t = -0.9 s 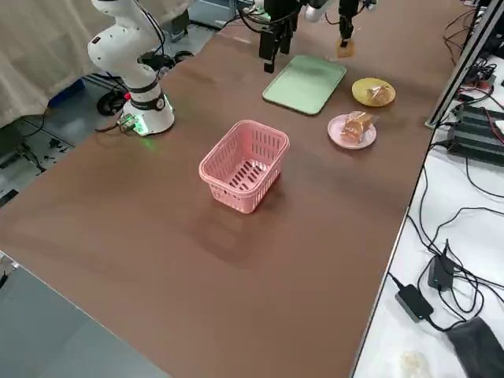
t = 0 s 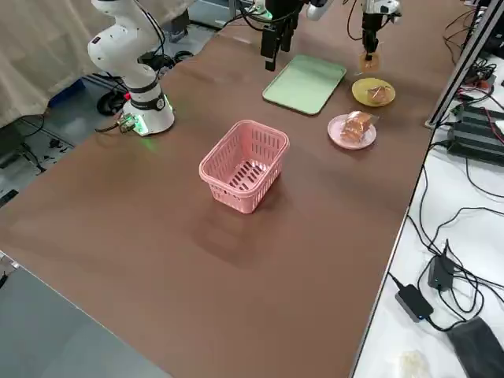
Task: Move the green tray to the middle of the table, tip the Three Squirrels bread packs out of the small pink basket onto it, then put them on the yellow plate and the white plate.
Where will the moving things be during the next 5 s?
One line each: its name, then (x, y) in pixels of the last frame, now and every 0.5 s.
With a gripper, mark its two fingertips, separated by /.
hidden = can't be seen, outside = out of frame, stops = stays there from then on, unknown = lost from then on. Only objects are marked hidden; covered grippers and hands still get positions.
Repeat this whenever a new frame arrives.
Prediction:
wrapped bread pack: (369, 62) (372, 67) (374, 72) (375, 77) (375, 80) (375, 80) (374, 79) stops
robot's left gripper: (369, 59)/(366, 56) (375, 65)/(373, 62) (376, 69)/(373, 66) (372, 74)/(370, 71) (373, 77)/(370, 73) (373, 81)/(369, 76) (374, 80)/(370, 75) (377, 78)/(372, 70) (377, 77)/(372, 70) (376, 74)/(370, 65) (375, 73)/(370, 63)

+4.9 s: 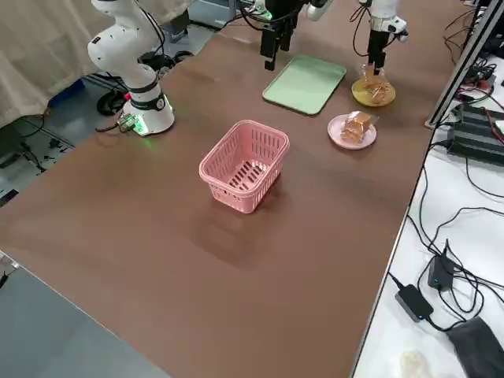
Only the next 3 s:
robot's left gripper: (376, 73)/(370, 64) (374, 72)/(368, 62) (370, 56)/(366, 44) outside outside outside outside

